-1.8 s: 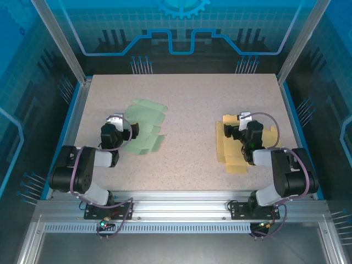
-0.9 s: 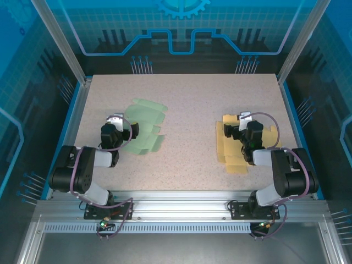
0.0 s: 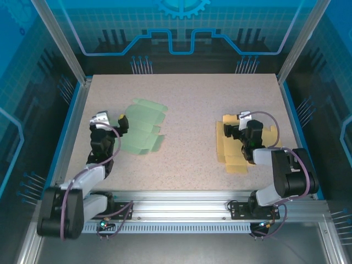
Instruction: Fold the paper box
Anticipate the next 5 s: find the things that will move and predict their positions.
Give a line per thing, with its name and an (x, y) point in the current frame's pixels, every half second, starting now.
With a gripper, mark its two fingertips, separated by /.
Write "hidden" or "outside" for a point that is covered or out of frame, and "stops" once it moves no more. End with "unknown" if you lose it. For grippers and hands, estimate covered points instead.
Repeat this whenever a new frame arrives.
green paper box blank: (137, 128) (137, 128) (138, 127) (138, 127) (140, 126) (157, 122) (166, 120) (165, 120) (164, 123) (163, 131) (160, 135)
robot's left gripper: (101, 119)/(121, 115) (93, 137)/(107, 124) (105, 157)/(116, 142) (99, 146)/(110, 131) (107, 128)/(114, 118) (126, 119)/(132, 113) (130, 116)/(140, 107) (141, 142)/(153, 134) (142, 147)/(153, 138) (129, 152)/(141, 142) (132, 155)/(139, 148)
robot's right gripper: (228, 124)/(246, 121) (234, 111)/(254, 111) (223, 126)/(244, 126) (224, 128)/(246, 128) (225, 127)/(246, 127) (219, 128)/(239, 128) (197, 116)/(213, 114) (189, 109)/(199, 108) (190, 120)/(197, 120) (191, 141)/(199, 141) (187, 146)/(195, 145)

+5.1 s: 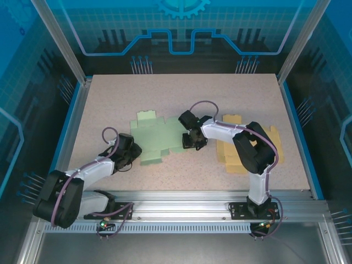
green paper box blank: (159, 136) (167, 135) (174, 133) (181, 131) (185, 133) (185, 135) (184, 135) (185, 135) (184, 132) (183, 128) (184, 132)
robot's left gripper: (132, 155)/(138, 150) (142, 149)/(142, 148) (151, 129)/(151, 129) (157, 115)/(157, 115) (157, 116)/(157, 116) (157, 116)/(157, 116) (156, 107)/(162, 124) (160, 106)/(164, 119) (162, 113)/(162, 114) (164, 111)/(164, 112) (166, 114)/(166, 114)
robot's right gripper: (187, 146)/(195, 145) (187, 144)/(196, 144) (194, 134)/(211, 129) (204, 131)/(224, 119) (211, 129)/(230, 117) (211, 130)/(212, 130) (207, 133)/(207, 133) (206, 135)/(206, 135) (207, 128)/(208, 127) (208, 118)/(213, 117) (215, 115)/(224, 116)

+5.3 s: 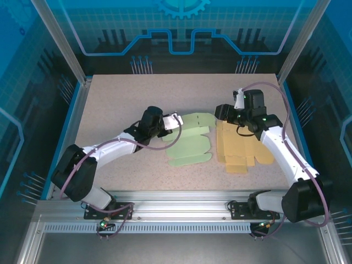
robot's left gripper: (170, 118)/(170, 119) (172, 114)/(172, 114) (172, 116)/(173, 116) (173, 119)/(174, 119) (173, 119)/(173, 119) (176, 115)/(176, 115) stops
robot's right gripper: (216, 111)/(225, 114) (202, 110)/(214, 114) (199, 105)/(210, 113) (199, 101)/(207, 107) (196, 111)/(207, 116) (197, 108)/(209, 113) (195, 110)/(201, 112) (199, 110)/(208, 114) (198, 114)/(207, 117) (195, 113)/(201, 116) (203, 123)/(212, 125)

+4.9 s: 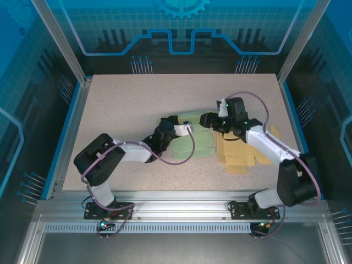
robot's left gripper: (177, 117)/(177, 117) (174, 114)/(174, 114) (175, 120)/(175, 120) (175, 120)/(175, 120) (175, 120)/(175, 120) (177, 119)/(177, 119) (181, 117)/(181, 117) (184, 119)/(184, 119) (184, 121)/(184, 121) stops
robot's right gripper: (200, 121)/(209, 124) (211, 132)/(219, 134) (210, 125)/(218, 127) (209, 122)/(216, 124) (208, 123)/(213, 125) (205, 124)/(209, 126) (202, 124)/(207, 128) (206, 125)/(212, 130) (210, 127)/(219, 133) (217, 119)/(227, 123) (226, 113)/(233, 117)

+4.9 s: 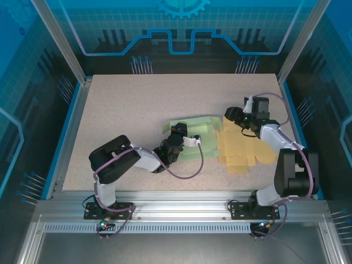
robot's right gripper: (226, 113)/(233, 117) (224, 115)/(232, 118) (223, 115)/(231, 118) (222, 117)/(229, 120) (222, 117)/(229, 120) (222, 117)/(228, 120) (215, 119)/(221, 121) (212, 127)/(218, 129) (207, 130)/(214, 131) (203, 125)/(210, 125) (203, 125)/(207, 124)

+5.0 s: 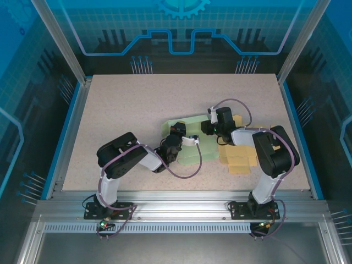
green paper box blank: (193, 139) (193, 138) (194, 138) (195, 134) (195, 126) (193, 125) (189, 131) (187, 132) (185, 132) (184, 133) (183, 135)
robot's left gripper: (183, 123)/(183, 123) (187, 115)/(190, 126) (143, 108)/(167, 116) (126, 123)/(148, 123) (139, 120)/(158, 117) (142, 114)/(161, 112) (152, 113)/(170, 111) (155, 115)/(172, 113) (156, 119)/(173, 117) (143, 132)/(157, 129) (157, 135)/(165, 133)
robot's right gripper: (203, 125)/(207, 124) (206, 123)/(207, 123) (207, 123)/(208, 122) (210, 121)/(211, 121) (211, 113)/(212, 113) (210, 114)/(212, 114) (206, 118)/(208, 118) (204, 119)/(205, 119) (203, 121)/(204, 122) stops

